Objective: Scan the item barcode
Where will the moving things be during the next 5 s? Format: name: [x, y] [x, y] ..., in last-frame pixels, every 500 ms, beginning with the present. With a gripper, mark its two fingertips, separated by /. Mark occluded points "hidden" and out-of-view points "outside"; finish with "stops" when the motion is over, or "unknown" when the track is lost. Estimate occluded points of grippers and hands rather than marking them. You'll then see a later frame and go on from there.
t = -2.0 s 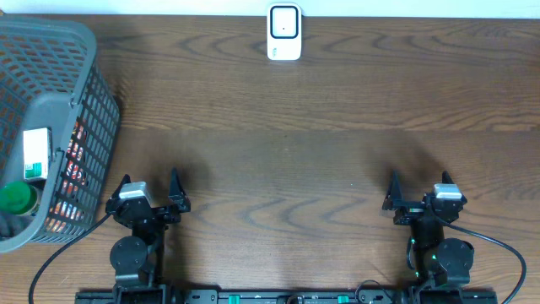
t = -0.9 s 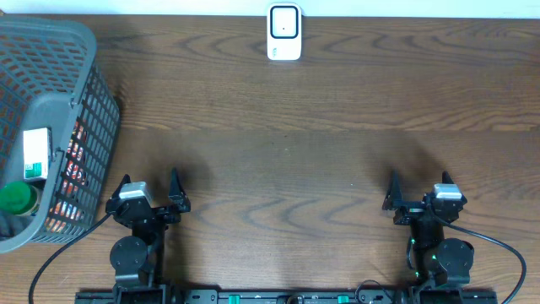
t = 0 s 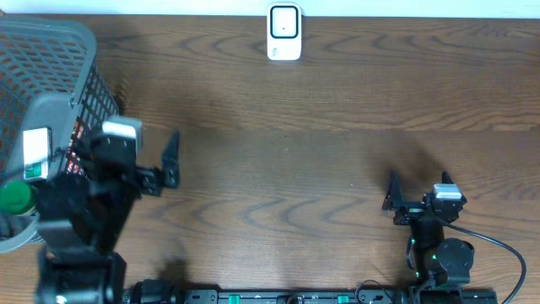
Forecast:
white jar with green lid: [19, 198] [19, 198] [19, 198] [19, 198] [19, 198] [19, 198] hidden hidden [20, 106] [187, 93] [227, 115]
robot's left gripper: [116, 119]/[173, 129] outside/[6, 56] outside/[15, 125] outside/[22, 168] [4, 219]/[38, 186] [17, 220]/[46, 187] [27, 215]/[48, 190] outside/[12, 165] [36, 119]/[59, 97] [191, 104]/[219, 94] [229, 141]/[258, 138]

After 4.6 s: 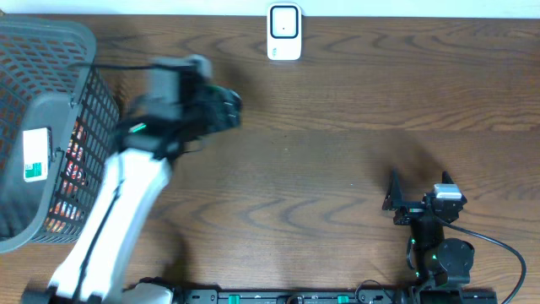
white jar with green lid: [216, 100] [229, 118] [243, 137] [248, 144] stops
robot's left gripper: [211, 113]/[241, 105] [231, 142]/[259, 139] [229, 141]/[265, 138] [61, 60]/[121, 34] outside outside/[26, 137] [13, 167]/[53, 150] [22, 168]/[55, 153] [25, 166]/[51, 154] outside/[10, 124] [9, 164]/[49, 143]

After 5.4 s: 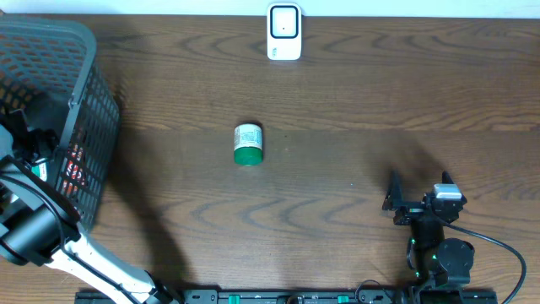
white and green box: [36, 157] [35, 155] [25, 154] [67, 110] [110, 67] [262, 134] [288, 162] [293, 167] stops
robot's left gripper: [23, 170]/[60, 153] [32, 166]/[53, 156] [19, 159]/[40, 147] outside/[18, 97] [116, 83]/[138, 77] [251, 140]/[271, 148] [283, 163]/[300, 172] [260, 155]/[293, 171] [0, 123]/[52, 88] [10, 164]/[38, 130] [47, 161]/[83, 145]

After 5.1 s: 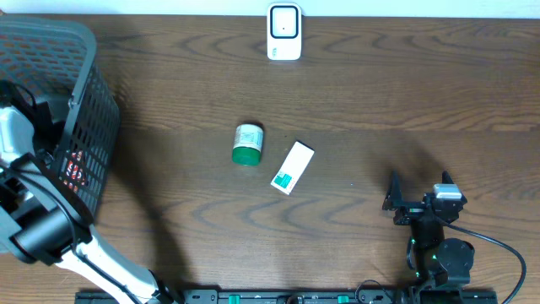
red snack bar: [74, 157] [73, 159] [71, 160] [51, 134] [102, 106] [230, 131] [245, 123] [261, 114] [271, 109] stops
robot's left gripper: [49, 164]/[85, 148] [65, 156]/[81, 150] [68, 158]/[78, 153] [11, 123]/[26, 114] [103, 95]/[116, 88] [259, 140]/[273, 141] [288, 149]/[302, 151] [269, 140]/[298, 144] [72, 103]/[118, 76] outside/[6, 142] [26, 225]/[51, 186]

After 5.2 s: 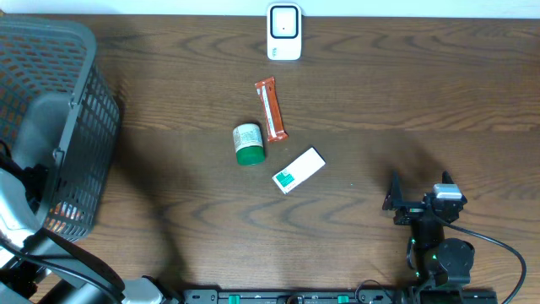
small orange and white packet: [62, 217] [63, 220] [64, 220] [64, 220] [41, 198] [23, 181] hidden [169, 155] hidden hidden [281, 171]
robot's left gripper: [25, 228]/[55, 192] [32, 231]/[64, 198] [46, 232]/[78, 201] [58, 222]/[76, 204] [47, 214]/[66, 196] outside/[11, 159] [28, 155]/[49, 133] [173, 149]/[194, 143] [264, 162]/[287, 165] [273, 164]/[304, 166] [257, 141]/[297, 144]

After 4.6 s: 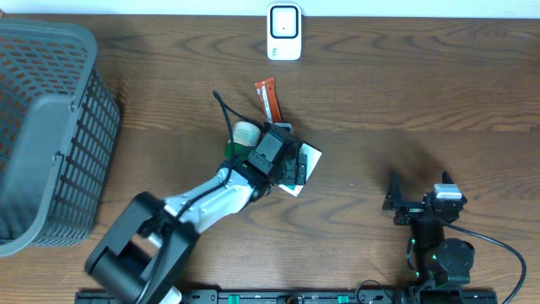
robot's left gripper: [273, 162]/[306, 164] [246, 137]/[287, 139] [172, 150]/[219, 145] [154, 164]/[202, 158] [119, 163]/[172, 151] [108, 165]/[161, 151] stops
robot's right gripper: [395, 171]/[441, 171] [396, 171]/[443, 171] [373, 178]/[410, 172] [351, 152]/[374, 146] [310, 145]/[324, 162] [281, 146]/[305, 167] [273, 158]/[297, 177] [272, 163]/[291, 178] [273, 166]/[289, 179] [275, 174]/[281, 179] [274, 174]/[280, 179]

